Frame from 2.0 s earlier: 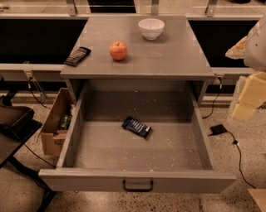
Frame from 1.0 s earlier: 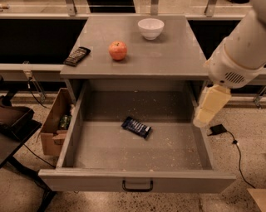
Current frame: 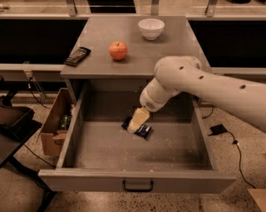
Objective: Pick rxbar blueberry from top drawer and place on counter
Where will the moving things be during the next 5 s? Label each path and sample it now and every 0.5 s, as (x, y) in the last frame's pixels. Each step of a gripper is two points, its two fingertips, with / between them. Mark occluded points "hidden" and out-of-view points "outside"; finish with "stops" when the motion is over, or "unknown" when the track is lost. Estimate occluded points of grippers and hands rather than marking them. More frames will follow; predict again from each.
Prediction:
dark blue snack bar: (137, 128) (137, 128) (137, 128) (137, 128) (137, 128) (137, 128) (137, 128) (137, 128) (138, 127) (140, 126) (138, 118)
robot gripper with yellow fingers: (131, 131)/(142, 97) (128, 135)/(139, 103) (123, 140)/(135, 110) (123, 143)/(134, 114) (127, 143)/(137, 116) (128, 142)/(138, 118) (128, 138)/(137, 120) (128, 138)/(137, 120) (130, 135)/(138, 121) (134, 132)/(139, 121) (133, 121)/(138, 112)

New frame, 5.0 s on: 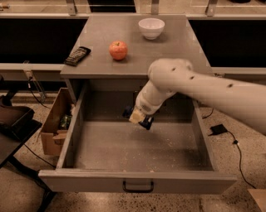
dark blue snack bar: (138, 118) (147, 99) (157, 75) (172, 55) (182, 26) (179, 24) (167, 44) (167, 46) (166, 49) (165, 52) (160, 57)
robot gripper with yellow fingers: (133, 121)/(138, 112) (142, 105)/(146, 93) (152, 79)/(156, 68) (165, 58)/(170, 48) (175, 29)/(180, 19) (172, 26)/(178, 18) (161, 45)/(165, 38) (161, 47)/(165, 39) (161, 48)/(165, 41) (160, 51)/(165, 40) (157, 56)/(167, 35)

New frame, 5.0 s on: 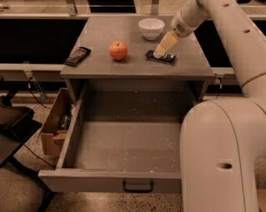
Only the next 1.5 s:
robot gripper with yellow fingers: (157, 56)/(167, 35) (167, 46)/(177, 25) (193, 45)/(204, 21) (226, 49)/(239, 20)

